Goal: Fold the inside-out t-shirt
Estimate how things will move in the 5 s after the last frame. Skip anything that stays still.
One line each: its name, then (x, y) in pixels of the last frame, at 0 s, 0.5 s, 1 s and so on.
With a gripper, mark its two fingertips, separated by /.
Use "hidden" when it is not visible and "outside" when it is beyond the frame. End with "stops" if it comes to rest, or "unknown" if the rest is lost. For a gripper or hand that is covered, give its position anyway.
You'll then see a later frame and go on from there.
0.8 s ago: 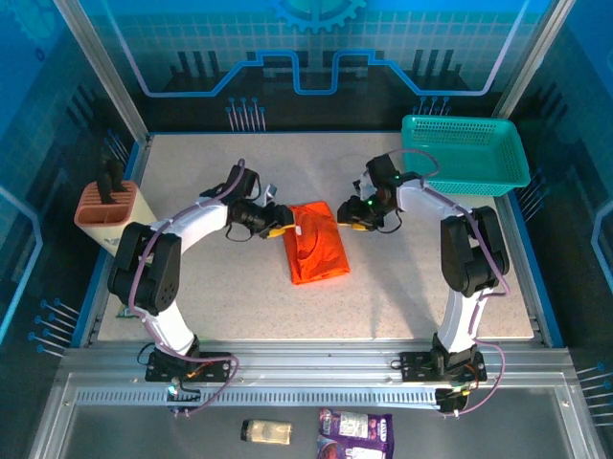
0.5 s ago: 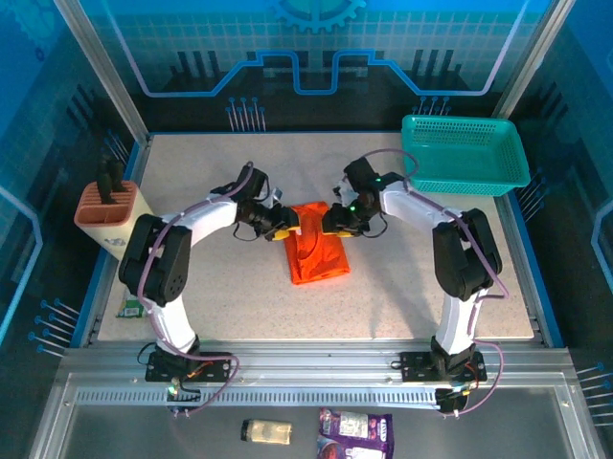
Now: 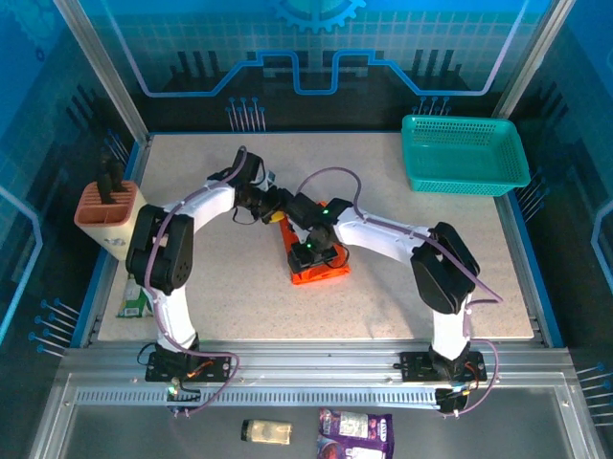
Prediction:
orange folded t-shirt: (315, 242) (315, 242) (303, 244) (292, 248) (290, 249) (290, 249) (291, 248) (295, 252) (296, 252) (296, 252) (317, 257)
robot's left gripper: (284, 216)/(294, 208) (286, 221)/(291, 217) (284, 210)/(284, 209) (269, 226)/(270, 225) (257, 213)/(270, 206) (264, 254)/(274, 249) (268, 250)/(271, 248) (288, 217)/(293, 216) (283, 207)/(293, 206) (269, 239)/(280, 235) (268, 239)/(280, 234)
robot's right gripper: (298, 270)/(312, 265) (303, 272)/(306, 271) (299, 266)/(299, 266) (281, 282)/(282, 282) (280, 255)/(290, 255) (308, 244)/(320, 246) (310, 249)/(312, 250) (318, 257)/(329, 260) (321, 213)/(332, 213) (312, 228)/(316, 228) (353, 239)/(353, 239)

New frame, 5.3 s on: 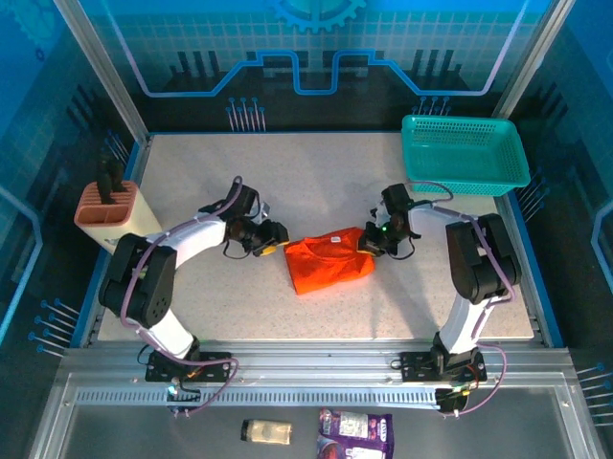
orange folded t-shirt: (329, 260) (330, 260) (331, 259) (311, 242) (266, 206) (231, 186) (208, 179) (196, 177) stops
robot's left gripper: (276, 248)/(287, 242) (283, 260)/(295, 254) (290, 273)/(298, 269) (279, 246)/(280, 246) (232, 202)/(233, 202) (197, 181)/(197, 181) (166, 173)/(168, 174) (152, 162)/(169, 169) (169, 162)/(203, 162) (181, 227)/(213, 219) (199, 212)/(229, 209)
robot's right gripper: (359, 251)/(361, 252) (358, 243)/(366, 246) (361, 236)/(370, 239) (367, 235)/(375, 238) (380, 227)/(387, 231) (385, 225)/(392, 228) (385, 225)/(393, 228) (386, 224)/(394, 227) (391, 216)/(422, 221) (403, 223)/(435, 224) (395, 219)/(427, 215)

